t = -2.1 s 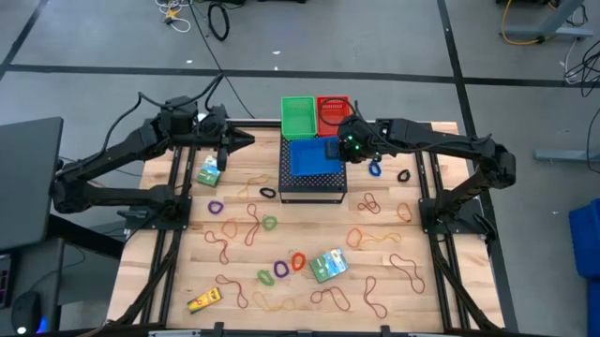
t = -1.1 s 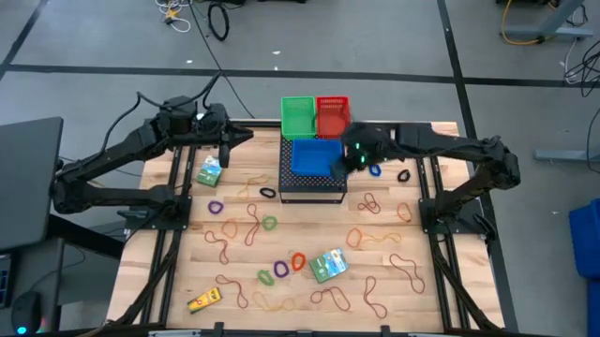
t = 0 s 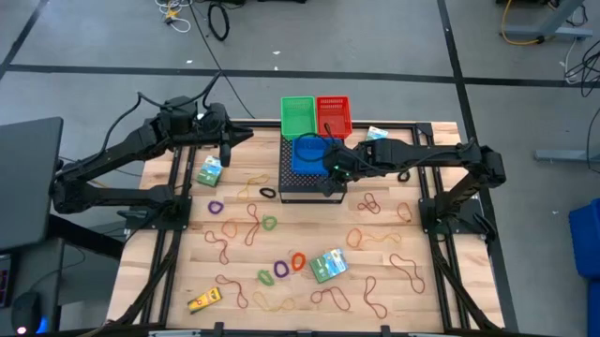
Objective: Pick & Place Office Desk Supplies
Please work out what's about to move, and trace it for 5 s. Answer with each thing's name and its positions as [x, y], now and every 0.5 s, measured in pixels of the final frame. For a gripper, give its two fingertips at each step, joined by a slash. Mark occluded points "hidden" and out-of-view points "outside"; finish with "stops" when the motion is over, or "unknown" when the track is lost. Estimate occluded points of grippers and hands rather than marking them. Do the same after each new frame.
robot's left gripper: [253, 131]/[254, 134] [253, 131]/[254, 134] [254, 132]/[255, 135] [255, 132]/[256, 135] [255, 132]/[256, 135] [265, 140]/[265, 142] [278, 143]/[278, 143] [277, 188]/[277, 188] [282, 246]/[282, 247] [268, 268]/[271, 276] [261, 266]/[264, 278]
robot's right gripper: [329, 172]/[330, 172] [334, 172]/[334, 171] [333, 178]/[333, 177] [335, 174]/[335, 173] [337, 172]/[337, 172] [340, 180]/[340, 179] [348, 185]/[348, 185] [363, 200]/[363, 200] [369, 206]/[369, 206] stops

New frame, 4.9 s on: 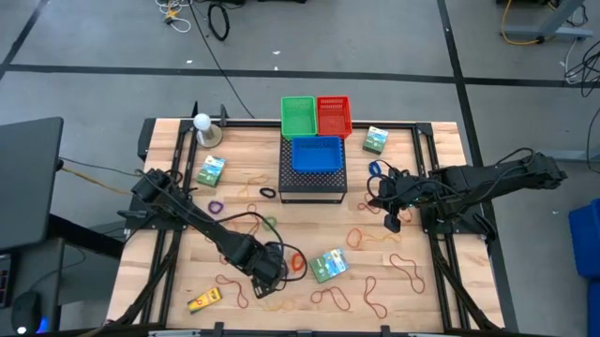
green hair tie: hidden hidden hidden [296, 248] [327, 250] [332, 244] [330, 240] [329, 217] [331, 173] [333, 129] [334, 102]
robot's left gripper: [259, 266]/[264, 278] [262, 266]/[264, 275] [268, 265]/[268, 265] [292, 243]/[292, 244] [325, 248]/[325, 249] [329, 240]/[329, 241] [327, 237]/[328, 239] [309, 210]/[311, 218] [310, 184]/[311, 185] [289, 162]/[289, 162] [264, 136]/[264, 136]
robot's right gripper: [369, 204]/[369, 204] [369, 204]/[369, 204] [369, 204]/[369, 204] [360, 207]/[360, 205] [354, 237]/[355, 229] [343, 244]/[343, 236] [336, 239]/[337, 237] [333, 233]/[333, 231] [343, 185]/[343, 184] [340, 120]/[340, 119] [334, 104]/[335, 103]

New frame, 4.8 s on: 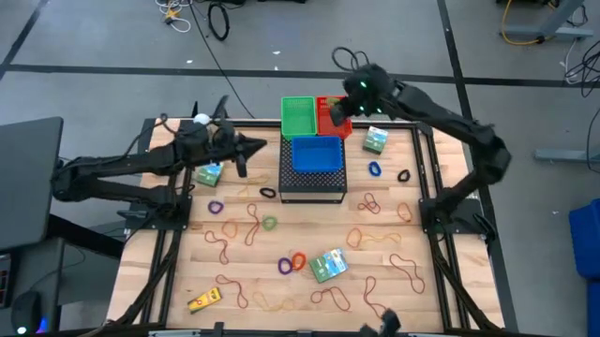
green hair tie: [334, 102] hidden hidden [334, 114] stops
robot's left gripper: [266, 141]/[267, 142] [266, 136]/[266, 137] [265, 134]/[265, 134] [266, 137]/[267, 138] [268, 138]/[268, 139] [275, 151]/[276, 151] [260, 178]/[260, 178] [255, 197]/[256, 198] [244, 208]/[246, 212] [241, 214]/[243, 223] [230, 229]/[231, 237]
robot's right gripper: [335, 104]/[336, 104] [332, 110]/[334, 110] [329, 113]/[334, 110] [336, 109]/[338, 107] [347, 173]/[347, 173] [362, 212]/[362, 211] [361, 208]/[361, 207] [352, 194]/[353, 194] [348, 189]/[349, 188] stops

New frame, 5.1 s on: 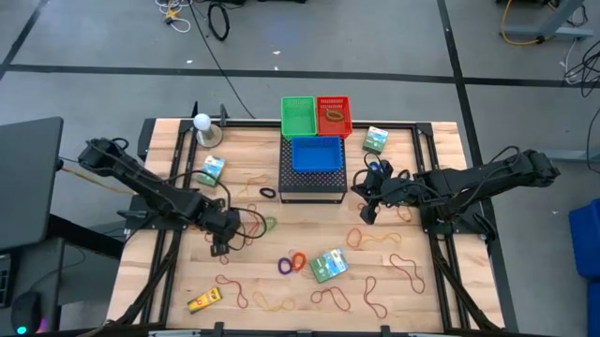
red rubber band: [217, 246] [217, 246] [218, 247] [225, 241] [240, 187] [283, 139] [317, 143] stops
robot's left gripper: [230, 229]/[231, 238] [224, 239]/[222, 248] [222, 243]/[221, 244] [229, 232]/[229, 232] [242, 181]/[242, 181] [285, 134]/[285, 134] [313, 135]/[313, 135] [317, 146]/[318, 148] [317, 145]/[318, 150] [318, 138]/[318, 144] [313, 145]/[314, 151]
robot's right gripper: [351, 189]/[351, 188] [351, 188]/[352, 187] [351, 187]/[352, 186] [352, 185]/[352, 184] [352, 180]/[353, 179] [352, 179]/[353, 178] [352, 179]/[353, 178] [352, 179]/[353, 178] [353, 178]/[353, 177] [353, 177]/[353, 177] [348, 170]/[349, 169]

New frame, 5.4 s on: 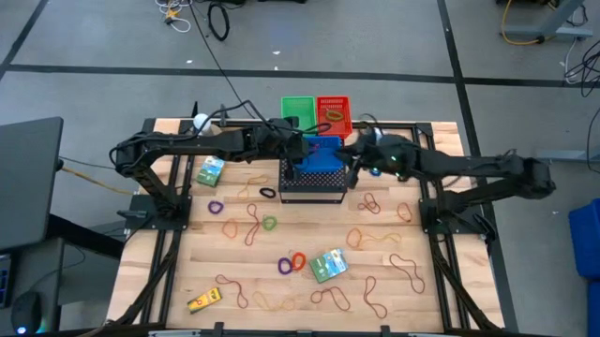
robot's left gripper: [314, 146]/[314, 152] [315, 147]/[315, 153] [314, 145]/[314, 151] [303, 136]/[304, 142] [297, 135]/[297, 141] [292, 137]/[292, 140] [274, 131]/[274, 131] [249, 157]/[249, 158] [249, 171]/[249, 172] [250, 176]/[250, 177] [252, 184]/[252, 184]
robot's right gripper: [332, 153]/[334, 149] [317, 147]/[319, 140] [318, 146]/[318, 146] [321, 144]/[321, 144] [322, 142]/[322, 142] [321, 142]/[324, 135] [325, 143]/[325, 143] [328, 156]/[328, 156] [337, 196]/[337, 196] [350, 243]/[350, 243] [370, 299]/[372, 294]

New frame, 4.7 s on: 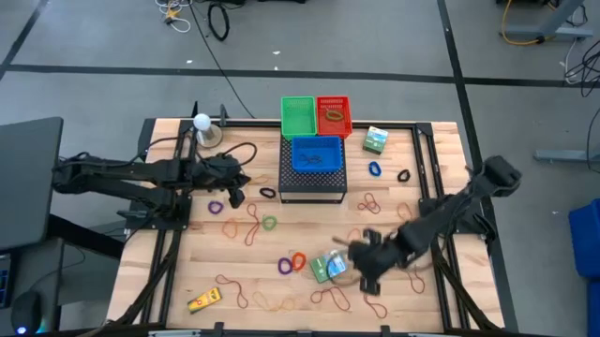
red rubber band: [374, 298] [374, 298] [374, 298] [366, 297] [356, 296] hidden hidden [316, 145] [310, 149] [310, 155] [310, 155]
robot's right gripper: [355, 270]/[355, 268] [367, 307]/[371, 300] [365, 302]/[369, 299] [367, 297]/[367, 297] [368, 282]/[368, 282] [346, 237]/[346, 237] [315, 152]/[315, 152] [313, 125]/[313, 125] [308, 134]/[308, 134] [309, 145]/[309, 145] [313, 142]/[313, 142]

